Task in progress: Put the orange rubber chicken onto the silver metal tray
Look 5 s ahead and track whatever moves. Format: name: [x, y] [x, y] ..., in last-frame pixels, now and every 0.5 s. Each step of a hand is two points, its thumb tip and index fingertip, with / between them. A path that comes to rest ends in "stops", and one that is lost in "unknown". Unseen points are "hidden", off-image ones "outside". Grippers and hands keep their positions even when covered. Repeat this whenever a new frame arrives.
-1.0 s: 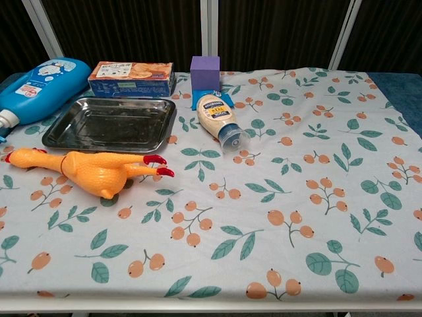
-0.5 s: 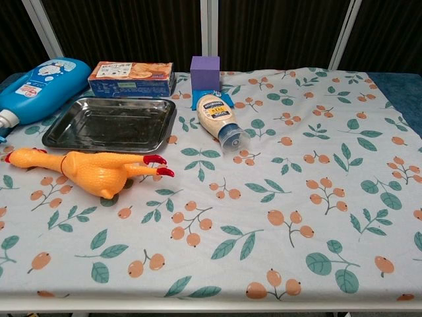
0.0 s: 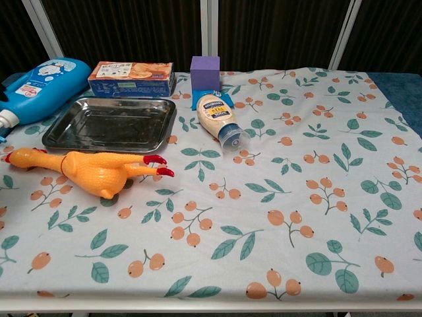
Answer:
orange rubber chicken: [91, 169] [91, 169] [91, 169] [93, 164] [108, 151] [136, 136] [169, 117] [181, 99] [181, 91] [179, 94] [179, 98]
left robot hand: [0, 149]/[8, 101] [38, 174]/[63, 137] [43, 176]/[60, 147] [47, 175]/[56, 155] [58, 165]/[63, 150] [82, 150]/[89, 134] [112, 130]/[120, 113] [123, 110]/[130, 93] [123, 103]/[130, 86] stops
right robot hand: outside outside outside outside outside outside [337, 113]/[277, 31] [260, 124]/[199, 54] [240, 117]/[195, 63] [227, 116]/[193, 71] [228, 123]/[190, 63]

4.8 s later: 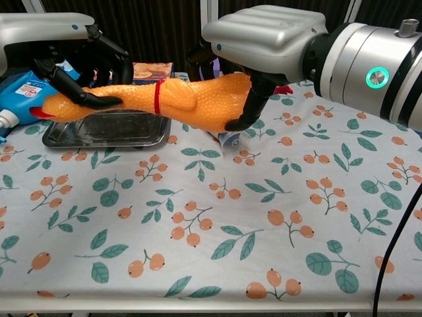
orange rubber chicken: [179, 101] [179, 94] [178, 91] [176, 102] [176, 103] [167, 93] [134, 90] [111, 94] [107, 108] [100, 118] [100, 118]
left robot hand: [123, 101]/[129, 86] [122, 101]/[128, 85] [121, 98]/[126, 83] [122, 100]/[127, 85] [122, 99]/[127, 85] [112, 96]/[116, 81] [88, 94]/[90, 81] [76, 98]/[74, 88] [77, 113]/[79, 91] [55, 115]/[54, 67] [28, 102]/[15, 45]
right robot hand: [225, 127]/[194, 81] [232, 116]/[183, 37] [243, 124]/[181, 38] [230, 134]/[187, 73] [225, 133]/[195, 86] [246, 116]/[209, 50] [315, 99]/[270, 9] [394, 85]/[366, 0] [413, 85]/[396, 0] outside outside

